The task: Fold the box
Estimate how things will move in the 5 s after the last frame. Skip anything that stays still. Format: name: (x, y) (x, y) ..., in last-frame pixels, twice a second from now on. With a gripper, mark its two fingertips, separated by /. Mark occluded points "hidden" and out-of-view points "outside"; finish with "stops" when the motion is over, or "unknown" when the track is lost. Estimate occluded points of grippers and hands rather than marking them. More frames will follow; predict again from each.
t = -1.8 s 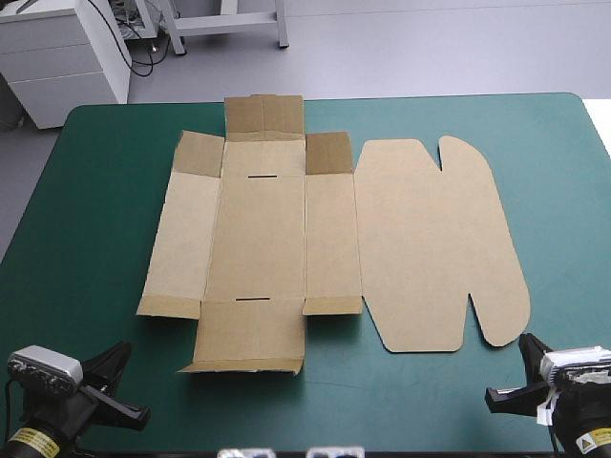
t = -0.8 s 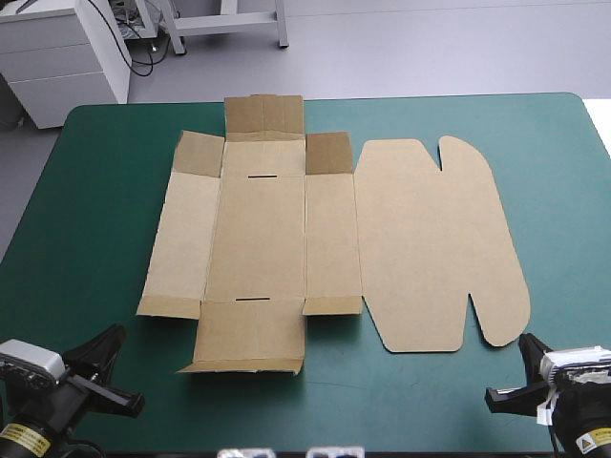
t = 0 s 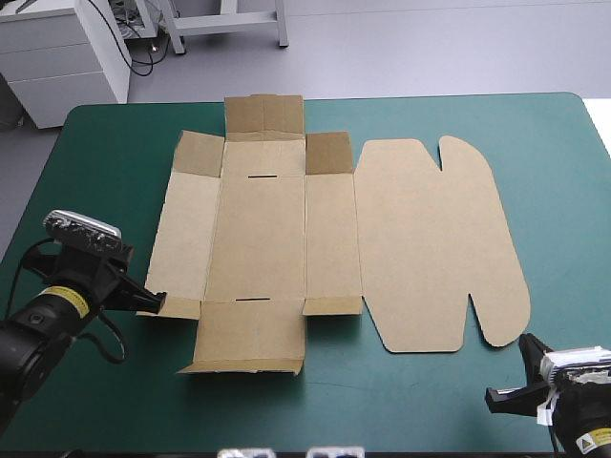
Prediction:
brown cardboard box: (335, 239) (335, 239) (335, 239) (335, 239) (335, 239) (335, 239) (336, 239) (334, 239) (320, 232) (311, 269) (320, 279)
left gripper: (130, 248)/(164, 300) (129, 240)/(144, 272) (128, 232)/(126, 246) (145, 237)/(140, 247) (163, 242)/(156, 249) (183, 248)/(170, 254) (194, 252)/(179, 260) (187, 253)/(184, 256) (176, 223)/(173, 226) (201, 199)/(198, 197) (241, 176)/(240, 172)
right gripper: (523, 336)/(488, 398) (523, 336)/(488, 398) (523, 336)/(488, 398) (523, 336)/(488, 398) (523, 336)/(488, 398) (523, 336)/(488, 398) (523, 336)/(488, 398) (523, 336)/(488, 398) (513, 334)/(481, 400) stops

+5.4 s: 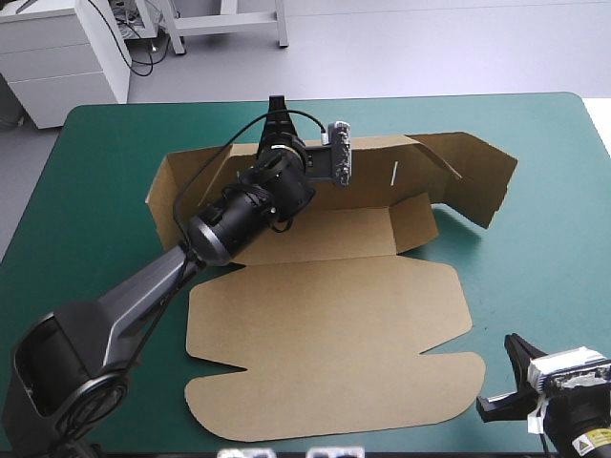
brown cardboard box: (329, 281) (341, 280) (351, 278) (351, 282) (349, 282) (349, 283) (344, 284) (339, 285) (332, 288) (331, 289) (326, 290)
left gripper: (277, 156)/(277, 151) (292, 160)/(292, 159) (300, 161)/(300, 165) (300, 168)/(300, 173) (301, 172)/(301, 177) (301, 172)/(301, 176) (298, 169)/(298, 174) stops
right gripper: (509, 336)/(479, 406) (506, 335)/(478, 398) (503, 332)/(475, 388) (493, 303)/(472, 345) (494, 146)/(474, 162) (474, 127)/(456, 124) (472, 148)/(455, 141) (470, 169)/(454, 159) (464, 184)/(450, 172) (471, 191)/(469, 178) (478, 215)/(478, 202)

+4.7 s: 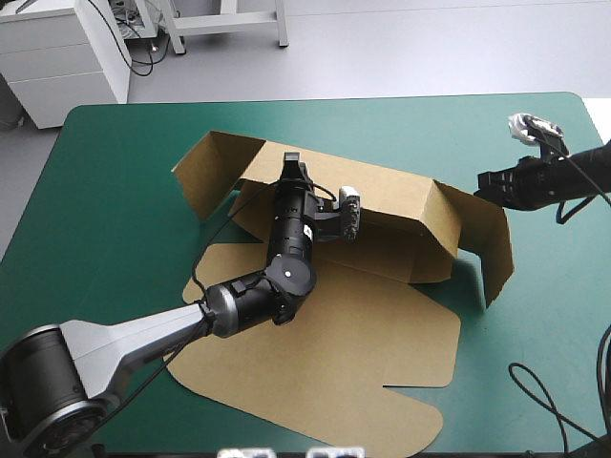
brown cardboard box: (330, 289) (324, 290) (319, 290) (316, 288) (318, 287) (320, 287) (321, 286) (323, 284) (333, 279) (343, 275) (359, 271)
left gripper: (295, 167)/(295, 172) (296, 166)/(296, 171) (296, 166)/(296, 171) (300, 161)/(300, 166) (306, 157)/(306, 162) (309, 156)/(309, 160) (311, 156)/(311, 160) (311, 156)/(311, 160) (313, 155)/(313, 160) stops
right gripper: (475, 194)/(479, 180) (480, 226)/(477, 213) (464, 250)/(466, 249) (439, 267)/(451, 287) (424, 273)/(434, 303) (418, 271)/(428, 304) (417, 265)/(429, 296) (403, 248)/(405, 286) (413, 231)/(406, 267) (423, 224)/(407, 255) (424, 201)/(404, 232)

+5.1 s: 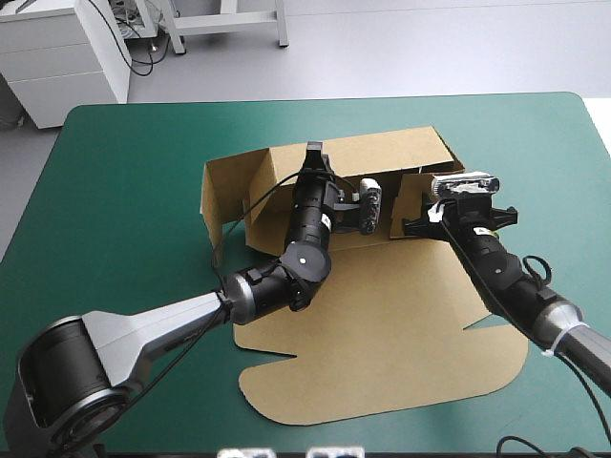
right gripper: (424, 196)/(404, 227) (425, 198)/(405, 228) (426, 200)/(406, 228) (421, 209)/(399, 237) (414, 232)/(407, 247) (419, 282)/(417, 292) (428, 229)/(431, 240) (448, 139)/(443, 144) (456, 125)/(445, 120) (454, 150)/(443, 143) (455, 165)/(450, 163)

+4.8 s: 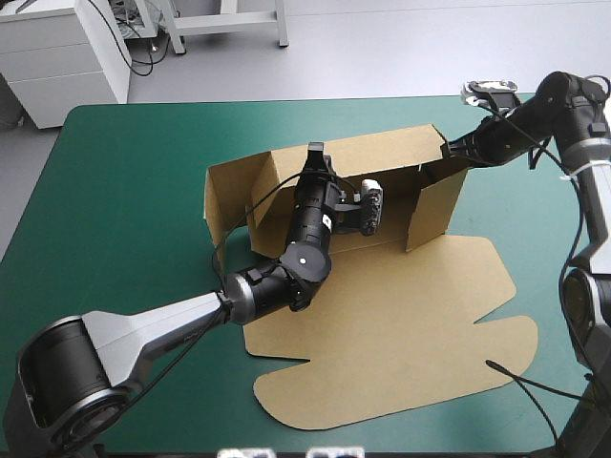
brown cardboard box: (368, 270) (368, 270) (367, 270) (363, 271) (361, 271) (361, 272) (369, 268) (368, 270) (373, 260) (379, 246) (376, 244)
left gripper: (320, 157)/(320, 162) (320, 157)/(320, 162) (320, 157)/(320, 162) (317, 157)/(317, 161) (319, 157)/(319, 162) (321, 157)/(321, 162) (321, 157)/(321, 162) (323, 157)/(323, 163) (332, 157)/(331, 180) (339, 160)/(340, 207) (330, 172)/(342, 234)
right gripper: (455, 157)/(442, 150) (454, 174)/(458, 179) (446, 195)/(449, 199) (438, 199)/(441, 202) (426, 203)/(429, 208) (414, 207)/(418, 212) (412, 184)/(419, 193) (420, 176)/(424, 186) (429, 172)/(432, 179) (434, 165)/(439, 170) (431, 159)/(437, 162)

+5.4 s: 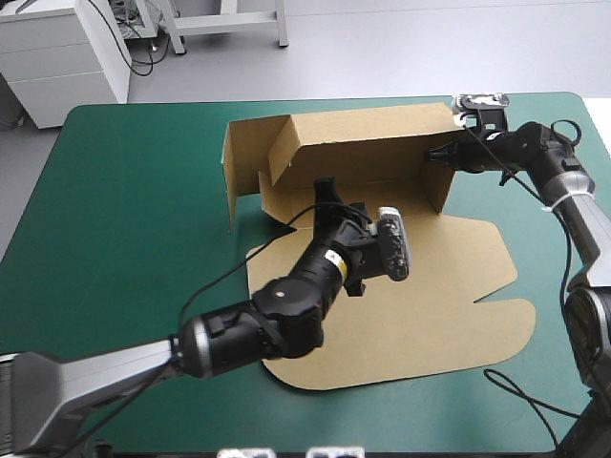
brown cardboard box: (373, 242) (375, 242) (375, 243) (382, 263) (382, 287) (364, 298) (363, 312) (370, 302) (372, 300) (373, 302) (375, 306)
left gripper: (324, 180)/(345, 255) (206, 172)/(229, 238) (107, 172)/(108, 198) (88, 177)/(88, 202) (97, 174)/(95, 199) (110, 173)/(106, 199) stops
right gripper: (430, 155)/(435, 156) (431, 155)/(436, 157) (433, 156)/(438, 158) (442, 159)/(447, 160) (449, 161)/(455, 162) (439, 180)/(445, 181) (437, 204)/(443, 204) (429, 192)/(435, 192) (422, 188)/(428, 188) (423, 195)/(430, 195) (425, 205)/(435, 203)

